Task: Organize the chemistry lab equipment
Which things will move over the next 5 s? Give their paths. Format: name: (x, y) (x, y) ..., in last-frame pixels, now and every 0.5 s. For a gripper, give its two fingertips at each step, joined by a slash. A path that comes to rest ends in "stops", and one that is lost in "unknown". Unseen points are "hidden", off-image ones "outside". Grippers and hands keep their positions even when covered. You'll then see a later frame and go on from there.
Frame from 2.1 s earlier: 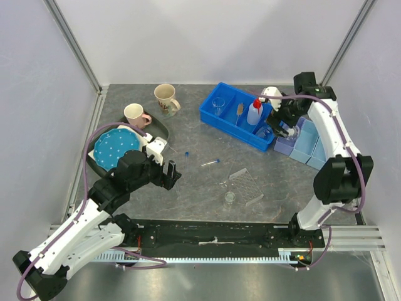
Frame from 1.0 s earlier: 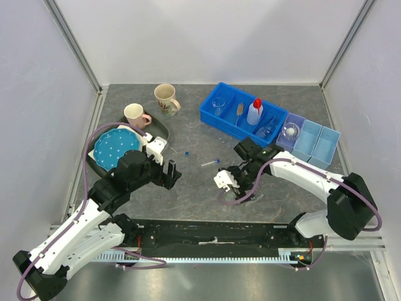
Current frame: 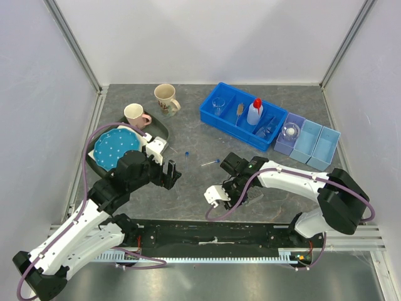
robot's left gripper: (164, 163)/(180, 173) (164, 163)/(180, 173) (164, 163)/(180, 173) (164, 163)/(180, 173) (164, 163)/(180, 173) (164, 163)/(180, 173) (164, 163)/(180, 173) (164, 163)/(180, 173) (164, 163)/(180, 173) (182, 175)/(196, 182) (209, 179)/(222, 184)
robot's right gripper: (232, 207)/(226, 198) (243, 178)/(241, 167) (298, 156)/(301, 147) (314, 150)/(319, 141) (310, 140)/(315, 132) (303, 143)/(308, 136) (300, 148)/(309, 138) (305, 142)/(316, 129) (301, 138)/(314, 122) (253, 168)/(261, 152) (250, 173)/(257, 158)

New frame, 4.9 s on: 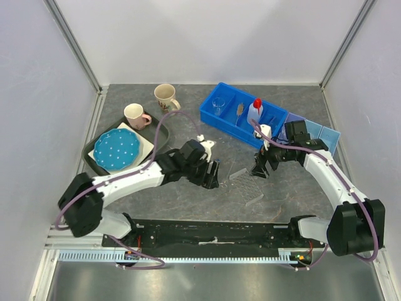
long-stemmed glass funnel: (228, 175) (228, 175) (228, 175) (228, 175) (228, 175) (222, 174) (220, 168) (219, 163) (223, 159) (229, 156) (263, 146)
robot's left gripper: (204, 180)/(218, 185) (219, 175)/(232, 180) (218, 178)/(230, 184) (221, 173)/(231, 179) (226, 173)/(230, 176) (223, 175)/(223, 175) (214, 175)/(214, 175) (220, 165)/(220, 165) (226, 160)/(226, 160) (228, 160)/(228, 160) (203, 150)/(218, 159)
robot's right gripper: (250, 173)/(256, 158) (253, 169)/(261, 155) (254, 167)/(263, 153) (255, 167)/(263, 153) (255, 167)/(264, 153) (255, 166)/(264, 152) (251, 171)/(258, 157) (236, 160)/(238, 149) (222, 145)/(225, 141) (222, 142)/(222, 142) (259, 124)/(259, 124)

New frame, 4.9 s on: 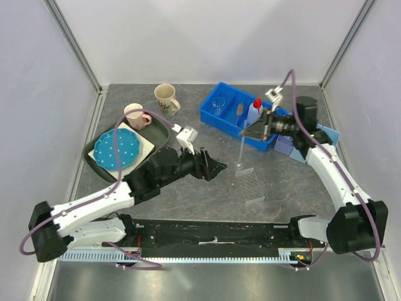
long-stemmed glass funnel: (242, 147) (326, 141) (328, 147) (326, 149) (324, 150) (324, 150) hidden hidden hidden hidden hidden
blue-capped test tube: (176, 184) (176, 184) (176, 184) (176, 184) (176, 184) (176, 184) (176, 184) (176, 184) (176, 184) (176, 184) (188, 183)
robot's left gripper: (213, 159)/(226, 164) (178, 156)/(194, 168) (171, 165)/(188, 177) (170, 163)/(186, 175) (170, 163)/(186, 175) (167, 160)/(184, 170) (174, 170)/(190, 172) (171, 185)/(182, 182) (174, 185)/(181, 184) (179, 185)/(179, 185) (183, 184)/(183, 184)
robot's right gripper: (241, 133)/(241, 133) (322, 118)/(323, 118) (335, 128)/(336, 128) (331, 133)/(332, 133) (326, 137)/(333, 138) (322, 117)/(338, 116) (269, 149)/(280, 140) (268, 151)/(279, 141) (266, 151)/(278, 141) (266, 153)/(276, 142) (263, 159)/(272, 146)

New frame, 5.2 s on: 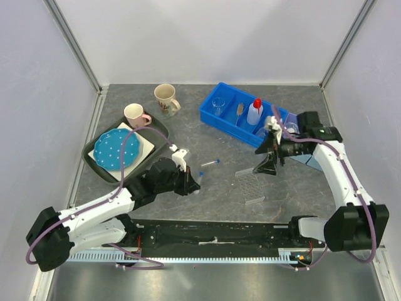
blue-capped test tube: (199, 182) (222, 182) (227, 183) (228, 180) (235, 175) (244, 171) (242, 173) (242, 176) stops
robot's left gripper: (199, 186)/(199, 186) (224, 186)/(224, 186) (228, 184)/(228, 184) (227, 181)/(228, 182) (204, 174)/(218, 186) (163, 154)/(183, 163) (158, 157)/(179, 166) (158, 157)/(178, 166) (158, 157)/(178, 166) (164, 160)/(183, 169) (179, 163)/(194, 166)
robot's right gripper: (253, 170)/(254, 153) (229, 180)/(231, 168) (225, 175)/(226, 172) (225, 175)/(226, 174) (236, 161)/(237, 160) (241, 165)/(242, 163) (239, 168)/(240, 166) (239, 173)/(240, 171) (239, 180)/(243, 171) (248, 170)/(255, 153) (249, 173)/(257, 155)

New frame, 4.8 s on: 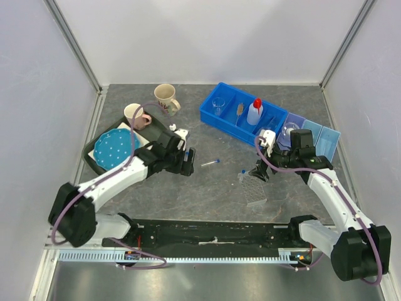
blue-capped test tube: (187, 160) (187, 160) (187, 160) (191, 160) (195, 160) (201, 162) (209, 165) (210, 166) (210, 167) (216, 165) (236, 157)
robot's left gripper: (175, 166)/(192, 171) (185, 160)/(193, 162) (186, 161)/(191, 162) (186, 162)/(188, 163) (188, 158)/(190, 158) (205, 168)/(206, 169) (209, 170)/(209, 171) (209, 170)/(209, 171) (209, 170)/(210, 171) (208, 166)/(211, 174) (192, 153)/(203, 171)
robot's right gripper: (249, 172)/(256, 154) (250, 173)/(258, 154) (251, 173)/(258, 154) (251, 173)/(259, 154) (251, 175)/(258, 156) (236, 180)/(232, 158) (221, 171)/(220, 155) (217, 167)/(215, 154) (210, 167)/(210, 162) (210, 167)/(210, 166) (234, 154)/(234, 152)

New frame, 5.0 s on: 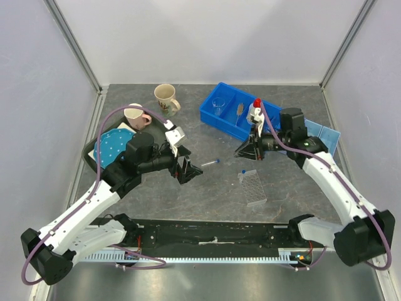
blue-capped test tube: (237, 157) (253, 170) (252, 172) (249, 173) stops
robot's left gripper: (192, 153)/(202, 170) (175, 152)/(191, 166) (173, 151)/(190, 165) (174, 152)/(190, 166) (174, 152)/(190, 166) (174, 152)/(190, 166) (174, 153)/(190, 166) (184, 162)/(197, 175) (204, 156)/(212, 162) (206, 163)/(210, 168) (208, 165)/(208, 165)
robot's right gripper: (234, 154)/(235, 152) (257, 166)/(258, 164) (252, 168)/(253, 166) (248, 171)/(248, 170) (247, 170)/(247, 168) (248, 170)/(248, 169) (245, 176)/(247, 171) (251, 173)/(257, 158) (254, 171)/(260, 155) (253, 174)/(258, 157) (252, 175)/(258, 159)

